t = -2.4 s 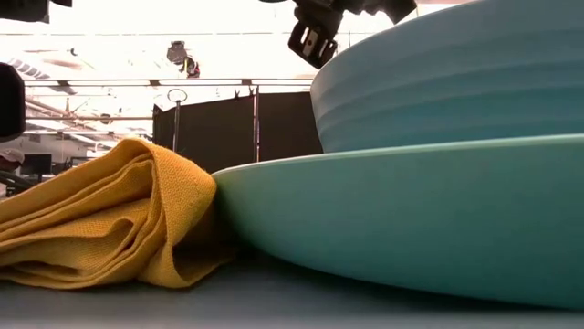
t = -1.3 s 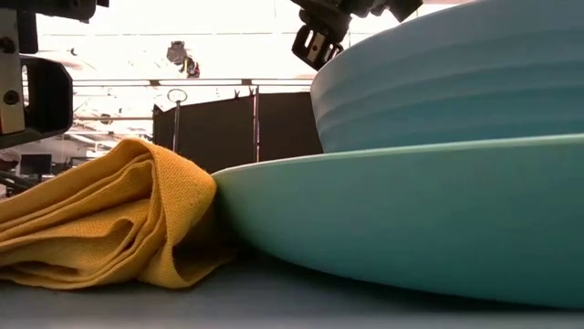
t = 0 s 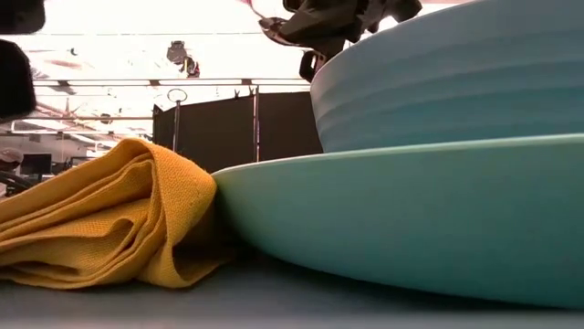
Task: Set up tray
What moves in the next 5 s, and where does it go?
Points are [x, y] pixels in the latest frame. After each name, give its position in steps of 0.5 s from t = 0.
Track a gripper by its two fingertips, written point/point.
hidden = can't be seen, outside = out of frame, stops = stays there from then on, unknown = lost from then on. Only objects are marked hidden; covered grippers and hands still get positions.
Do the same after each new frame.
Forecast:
spoon with orange handle: [255, 13] [182, 76] [148, 124] [169, 149] [179, 165] [180, 175] stops
robot's right gripper: [279, 33]/[279, 34] [243, 71]/[243, 71] [224, 99]/[224, 99] [225, 129]/[225, 129] [220, 125]/[220, 125] [219, 151]/[219, 151] [223, 154]/[223, 154] [227, 158]/[227, 158] [221, 158]/[221, 158] [219, 153]/[219, 153] [217, 150]/[220, 156]

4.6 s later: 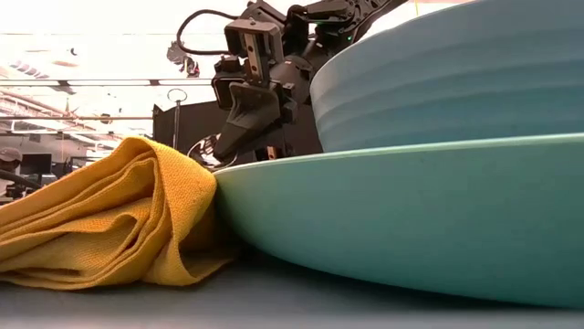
spoon with orange handle: [179, 174] [180, 177] [180, 182] [181, 187] hidden hidden hidden hidden hidden hidden hidden
robot's left gripper: outside outside outside outside outside outside outside outside [232, 73]/[243, 61] [224, 130]/[235, 124] [210, 167]/[225, 162]
robot's right gripper: [219, 153]/[219, 153] [217, 149]/[220, 156] [211, 147]/[217, 159] [209, 143]/[218, 162] [208, 145]/[217, 164] [197, 112]/[205, 132] outside outside outside outside outside

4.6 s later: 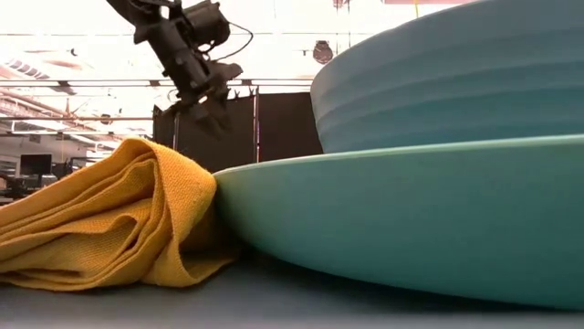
knife with yellow handle: hidden hidden hidden hidden hidden hidden hidden [249, 143] [244, 98] [257, 70] [273, 52]
robot's left gripper: [221, 136]/[230, 131] [208, 177]/[224, 171] [204, 195]/[216, 194] [208, 205]/[220, 204] [206, 213]/[216, 213] [212, 212]/[216, 212] [212, 199]/[217, 199] [220, 164]/[225, 164] [229, 110]/[235, 109] [234, 49]/[241, 46] [255, 73]/[262, 72]
robot's right gripper: outside outside outside outside [477, 26]/[477, 26] [483, 21]/[483, 21] [483, 19]/[483, 19] outside outside outside outside

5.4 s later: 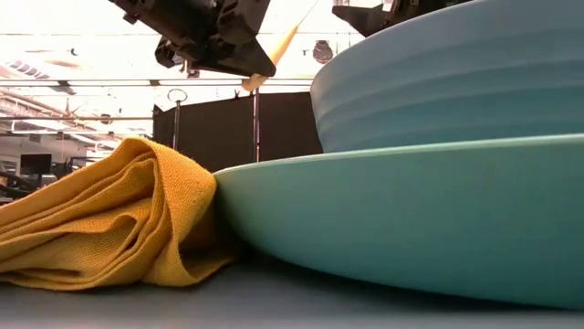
knife with yellow handle: [281, 47] [283, 47] [284, 48] [294, 55] [304, 59] [303, 42] [301, 26] [259, 46] [207, 75] [186, 95] [185, 108]
robot's left gripper: [262, 70]/[270, 69] [264, 71]/[272, 70] [264, 72]/[272, 70] [264, 71]/[272, 70] [266, 71]/[274, 69] [248, 38]/[265, 28] [216, 30]/[229, 17] [195, 11]/outside outside stops
robot's right gripper: outside/[329, 5] outside/[322, 2] outside outside outside outside outside outside outside [205, 18]/[205, 18] [206, 18]/[206, 18]

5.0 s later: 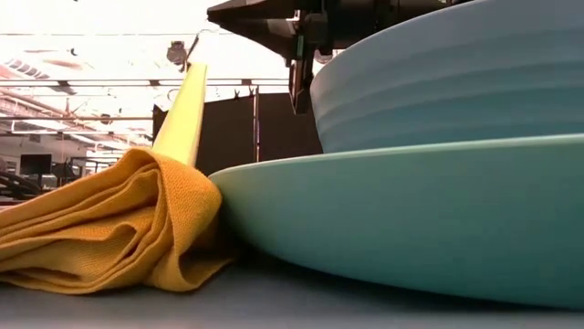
knife with yellow handle: [185, 108] [195, 135] [198, 147] [203, 156] [209, 164] [216, 171] [221, 175] [223, 179] [224, 182] [224, 187] [224, 189]
yellow cloth napkin: [115, 229] [117, 239] stops
robot's right gripper: [206, 18]/[206, 18] [211, 46]/[211, 46] [215, 62]/[215, 62] [221, 80]/[221, 80] [223, 96]/[223, 96] [236, 127]/[236, 127] [240, 137]/[240, 137] [244, 144]/[247, 149] [242, 144]/[250, 155] [239, 141]/[253, 162] [237, 139]/[253, 165]

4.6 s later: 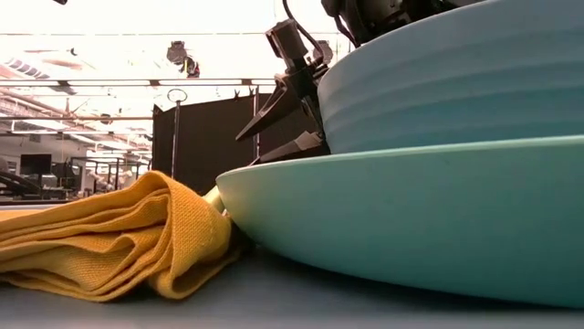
knife with yellow handle: [224, 188] [224, 189] [224, 191] [223, 201] stops
robot's left gripper: outside outside outside outside outside outside outside outside [177, 17]/outside [189, 39]/[189, 16] [205, 81]/[205, 74]
robot's right gripper: [238, 141]/[253, 163] [236, 139]/[254, 166] [235, 138]/[254, 168] [232, 134]/[257, 173] [223, 113]/[247, 158] [217, 92]/[238, 141] [230, 81]/[245, 122] [258, 85]/[259, 85] [280, 111]/[280, 111] [278, 94]/[278, 94] [287, 43]/[287, 43]

